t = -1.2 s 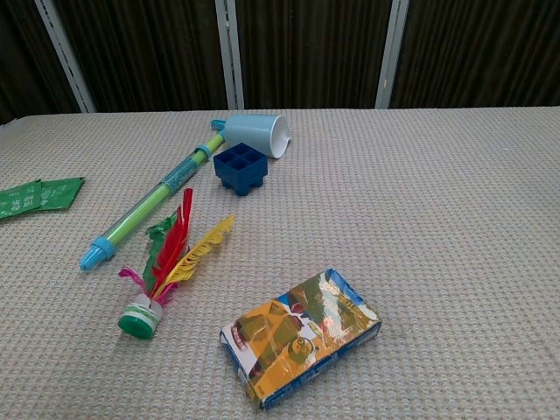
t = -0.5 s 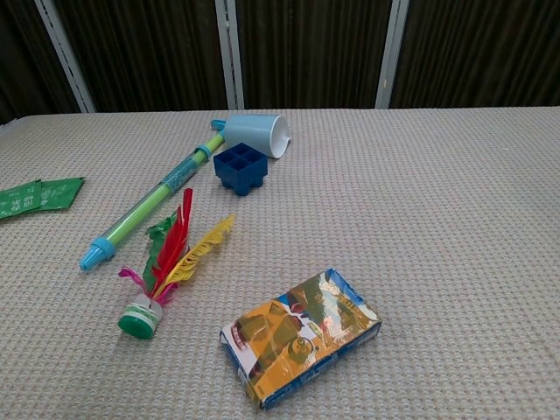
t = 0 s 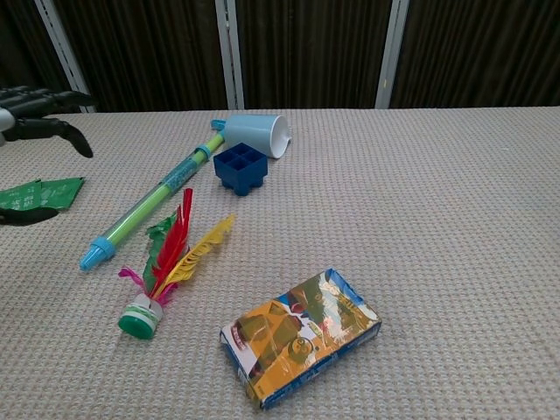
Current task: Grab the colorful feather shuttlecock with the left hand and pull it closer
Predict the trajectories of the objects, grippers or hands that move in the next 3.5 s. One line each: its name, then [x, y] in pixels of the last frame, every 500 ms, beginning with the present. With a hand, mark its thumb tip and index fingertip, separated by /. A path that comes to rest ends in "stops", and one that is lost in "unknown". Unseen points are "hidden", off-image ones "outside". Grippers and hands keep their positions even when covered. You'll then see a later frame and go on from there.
colorful feather shuttlecock: [166, 273] [166, 273] [166, 273] [165, 274] [169, 281] [167, 288] [163, 296] [118, 333]
left robot hand: [58, 212]/[91, 157] [151, 232]/[184, 188] [170, 233]/[200, 194] [168, 234]/[196, 199] [183, 233]/[181, 218] [184, 232]/[163, 222] [180, 230]/[144, 221] [137, 282]/[225, 201]

